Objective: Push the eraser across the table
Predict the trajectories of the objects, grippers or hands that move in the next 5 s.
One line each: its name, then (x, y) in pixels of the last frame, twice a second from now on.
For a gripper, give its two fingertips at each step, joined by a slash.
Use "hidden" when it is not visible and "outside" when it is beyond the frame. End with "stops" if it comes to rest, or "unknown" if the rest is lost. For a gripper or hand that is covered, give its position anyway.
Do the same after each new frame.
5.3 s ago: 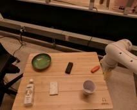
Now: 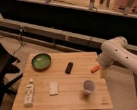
robot's right gripper: (102, 78)/(97, 63) (102, 77)/(97, 62) (101, 77)/(96, 62) (100, 77)/(96, 62) (100, 76)/(95, 61) (100, 76)/(94, 61) (99, 75)/(94, 61) (98, 75)/(93, 60) (97, 74)/(92, 60) (97, 74)/(91, 59) (96, 73)/(90, 59)

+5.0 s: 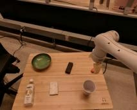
robot's right gripper: (96, 73)/(90, 59) (95, 73)/(90, 59) (95, 73)/(89, 58) (94, 72)/(88, 58) (94, 72)/(88, 58) (93, 72)/(87, 58) (93, 71)/(87, 57) (92, 71)/(87, 57) (92, 71)/(86, 57) (92, 71)/(86, 58) (87, 67)/(84, 63)

